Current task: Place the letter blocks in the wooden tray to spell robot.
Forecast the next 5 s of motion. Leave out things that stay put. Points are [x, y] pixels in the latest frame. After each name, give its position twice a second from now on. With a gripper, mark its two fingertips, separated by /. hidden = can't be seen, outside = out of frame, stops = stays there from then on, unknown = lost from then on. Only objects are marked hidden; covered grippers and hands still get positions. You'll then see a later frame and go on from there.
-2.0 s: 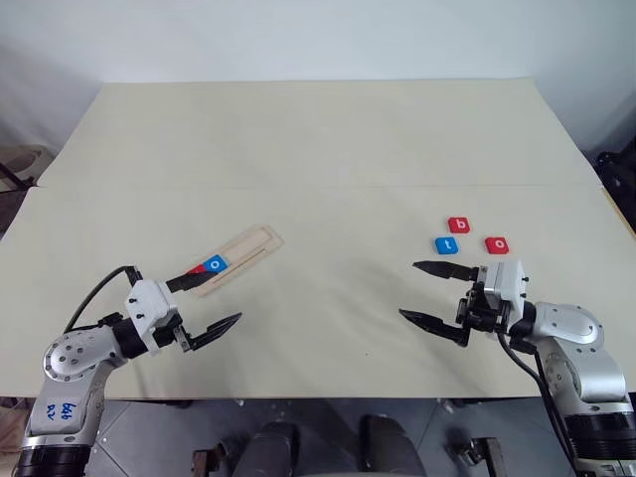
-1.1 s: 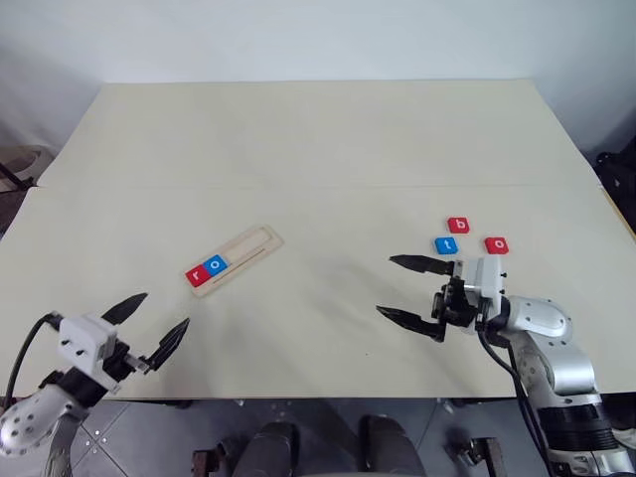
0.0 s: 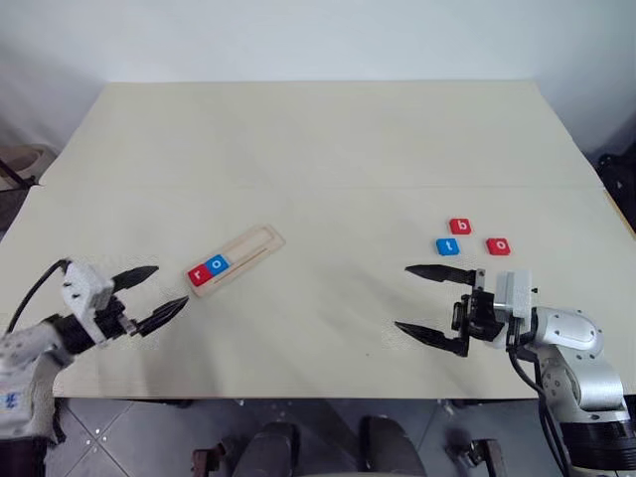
wooden tray: [235, 260] [235, 260] [239, 262] [317, 281] [352, 294] [354, 296] [353, 297] stops
red letter r block: [200, 275] [200, 275] [204, 276] [277, 283] [311, 289] [314, 290] [313, 291] stops
blue letter o block: [217, 264] [217, 264] [222, 265] [298, 280] [333, 289] [335, 291] [334, 292] stops
left gripper: [159, 267]/[189, 296] [193, 265]/[213, 296] [201, 264]/[218, 293] [281, 267]/[285, 305] [303, 268]/[303, 309] [284, 260]/[286, 303] [280, 250]/[286, 296] [286, 250]/[293, 296] [287, 255]/[295, 301] [297, 254]/[305, 303] [301, 249]/[310, 299]
right gripper: [404, 268]/[395, 322] [402, 283]/[393, 340] [404, 281]/[393, 337] [443, 303]/[427, 354] [486, 318]/[459, 362] [523, 314]/[483, 349] [575, 327]/[522, 347] [555, 294]/[503, 318] [523, 244]/[477, 259] [504, 230]/[462, 247] [497, 221]/[459, 236]

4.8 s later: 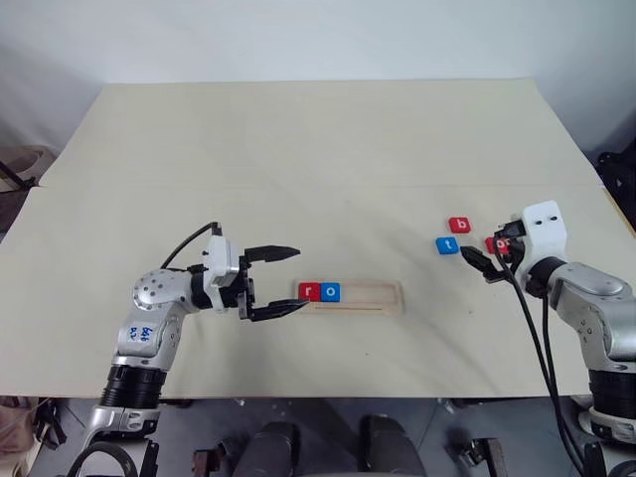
red letter b block: [459, 225] [458, 225] [458, 225] hidden hidden [446, 289] [449, 291] [448, 290] [450, 291] [448, 288] [398, 276]
left gripper: [300, 251]/[310, 301] [301, 246]/[311, 295] [299, 243]/[311, 291] [302, 245]/[313, 294] [305, 247]/[315, 296] [304, 251]/[314, 300] [301, 251]/[309, 300] [290, 255]/[297, 305] [286, 260]/[293, 309] [291, 260]/[297, 312] [292, 267]/[297, 319]
right gripper: [500, 230]/[460, 247] [492, 208]/[458, 220] [463, 217]/[436, 224] [462, 234]/[440, 241] [460, 250]/[443, 257] [458, 280]/[428, 284] [470, 267]/[435, 282] [495, 284]/[475, 318] [467, 271]/[460, 311] [449, 276]/[448, 299] [399, 266]/[398, 288]

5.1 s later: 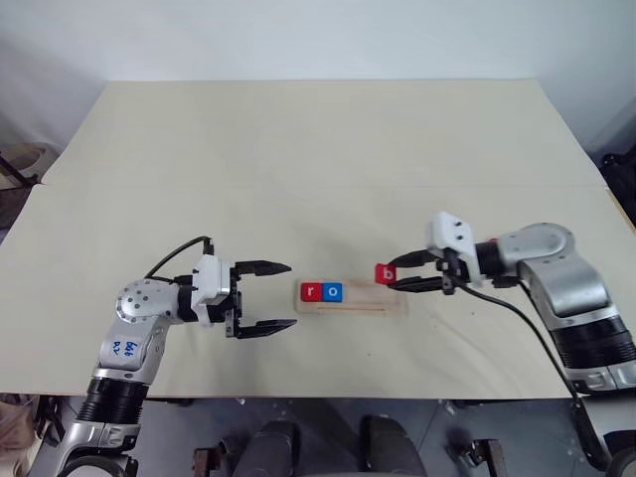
red letter b block: [386, 273] [357, 284] [350, 288] [351, 292] stops
left gripper: [292, 268]/[297, 321] [290, 272]/[296, 324] [291, 270]/[298, 322] [291, 269]/[298, 321] [294, 267]/[301, 319] [296, 259]/[304, 307] [299, 253]/[306, 300] [302, 251]/[310, 299] stops
right gripper: [388, 263]/[387, 285] [359, 273]/[358, 295] [351, 278]/[351, 299] [352, 273]/[352, 305] [406, 259]/[398, 297] [494, 274]/[465, 306] [543, 287]/[500, 308] [532, 259]/[490, 272] [517, 241]/[477, 254] [514, 241]/[475, 254] [511, 239]/[478, 249]

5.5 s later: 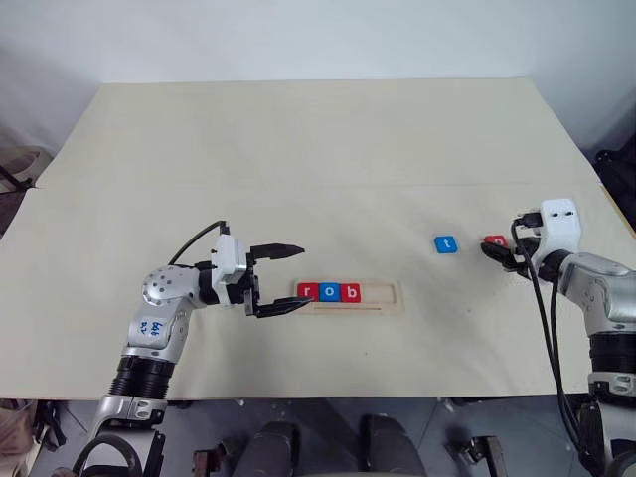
red letter o block: [496, 243] [473, 270] [443, 299] [448, 302] [447, 301] [448, 301] [448, 301] [440, 295] [409, 290] [378, 286] [375, 291]
left gripper: [305, 250]/[313, 299] [306, 252]/[314, 301] [308, 256]/[314, 305] [307, 258]/[314, 306] [297, 260]/[306, 308] [296, 261]/[305, 310] [295, 261]/[304, 311] [291, 262]/[302, 312] stops
right gripper: [509, 237]/[481, 244] [482, 264]/[460, 270] [454, 294]/[431, 298] [470, 275]/[434, 286] [531, 281]/[503, 315] [496, 282]/[480, 314] [461, 284]/[456, 313] [440, 286]/[439, 306] [409, 280]/[409, 302] [379, 275]/[379, 297] [392, 282]/[392, 301]

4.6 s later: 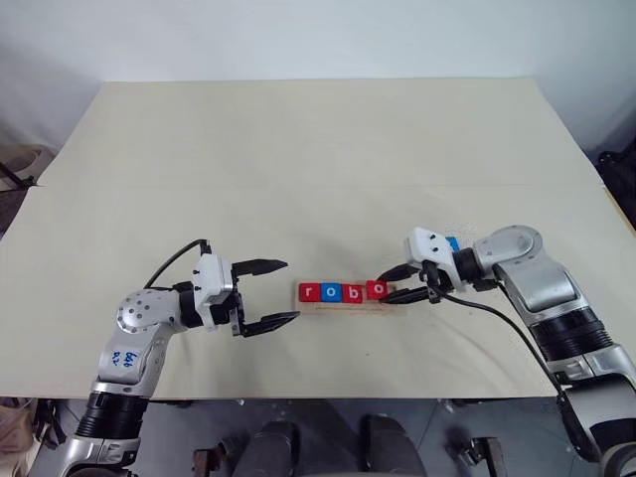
blue letter t block: [447, 244] [446, 244] [444, 243] [445, 244] [447, 244] [452, 246] [450, 246] [448, 246] [450, 245] [449, 246] [443, 262]
right gripper: [378, 279]/[378, 301] [396, 283]/[396, 302] [414, 287]/[413, 302] [390, 289]/[390, 295] [375, 287]/[375, 291] [430, 272]/[428, 281] [528, 296]/[493, 322] [492, 245]/[457, 261] [460, 232]/[427, 240] [460, 241]/[437, 248] [455, 258]/[432, 263]

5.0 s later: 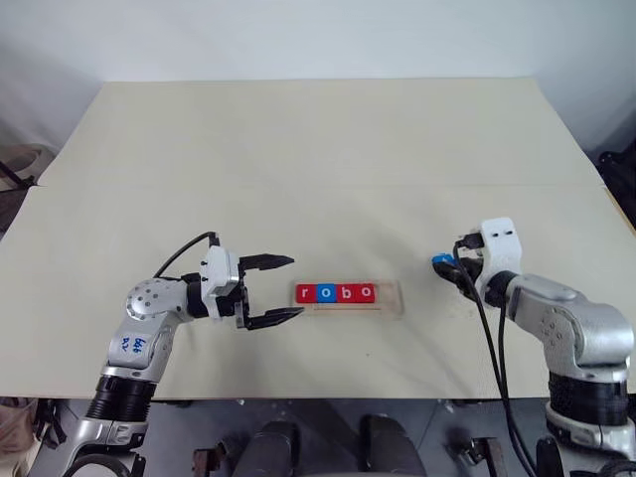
blue letter t block: [443, 262] [442, 294] [441, 294] [439, 293] [443, 295] [433, 292] [395, 289] [388, 291] stops
left gripper: [295, 259]/[304, 309] [300, 263]/[307, 312] [293, 265]/[301, 313] [284, 265]/[293, 313] [287, 262]/[297, 312] [287, 262]/[299, 312] [287, 265]/[299, 313] [286, 266]/[298, 315] [283, 267]/[295, 316] [273, 273]/[286, 319] [234, 276]/[247, 321]
right gripper: [455, 258]/[432, 263] [456, 292]/[424, 298] [496, 290]/[471, 316] [506, 278]/[490, 318] [442, 269]/[444, 312] [435, 282]/[436, 304] [397, 279]/[399, 301] [390, 280]/[392, 302] [392, 278]/[395, 308] [429, 281]/[429, 307] [447, 285]/[443, 332]

